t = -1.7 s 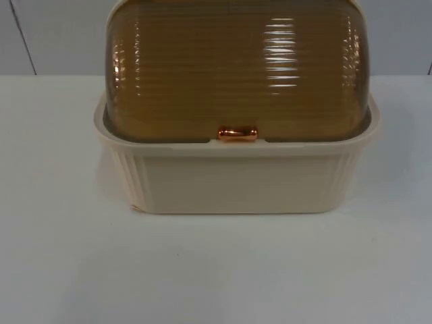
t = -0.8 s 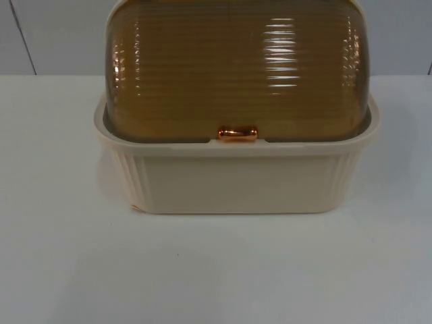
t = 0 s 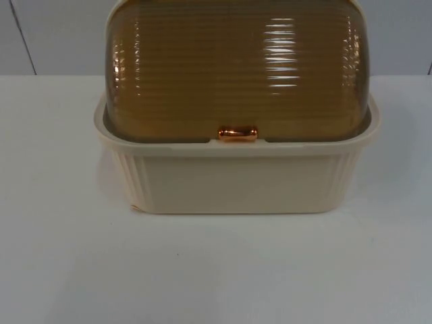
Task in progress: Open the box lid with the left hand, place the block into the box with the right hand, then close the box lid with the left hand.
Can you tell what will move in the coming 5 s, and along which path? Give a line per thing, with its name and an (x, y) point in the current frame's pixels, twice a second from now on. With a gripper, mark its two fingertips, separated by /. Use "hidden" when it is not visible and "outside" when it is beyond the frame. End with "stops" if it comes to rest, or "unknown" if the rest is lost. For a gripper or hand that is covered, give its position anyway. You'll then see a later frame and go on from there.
robot's left gripper: outside outside outside outside outside outside/(125, 24) (200, 17)/(214, 105) (254, 69)/(259, 159) (254, 98)/(253, 182) (254, 150)/(254, 157) (235, 169)/(235, 170)

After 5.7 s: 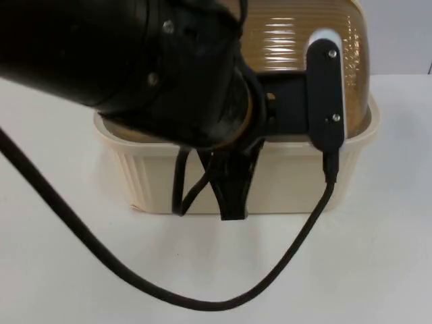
translucent amber box lid: (238, 70) (238, 70) (238, 68) (238, 67) (238, 65) (238, 58) (237, 49) (237, 37) (237, 26) stops
robot's left gripper: (242, 144)/(242, 144) (240, 163)/(240, 163) (245, 158)/(245, 158) (245, 149)/(245, 149) (241, 146)/(241, 147) (239, 139)/(239, 139) (238, 100)/(238, 100) (234, 46)/(234, 46) (217, 42)/(217, 42) outside outside

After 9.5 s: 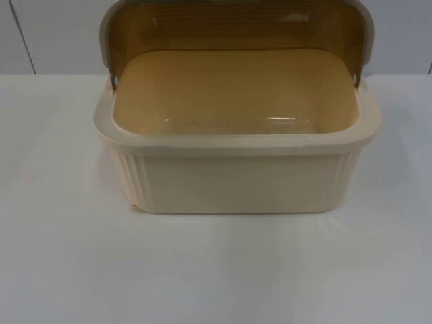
red block: hidden hidden hidden hidden hidden hidden hidden hidden (274, 119) (265, 117) (258, 116)
robot's right gripper: outside outside outside outside outside outside (310, 38)/(347, 28) (292, 74)/(323, 63) (271, 112)/(309, 97) (272, 101)/(328, 80) outside

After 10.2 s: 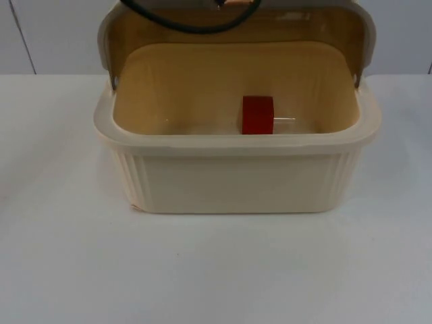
translucent amber box lid: (237, 24) (237, 22) (237, 34) (237, 64) (238, 70) stops
robot's left gripper: outside (264, 10)/(264, 10) (245, 49)/(245, 49) (242, 129)/(242, 129) (275, 56)/(275, 56) outside outside outside outside outside outside

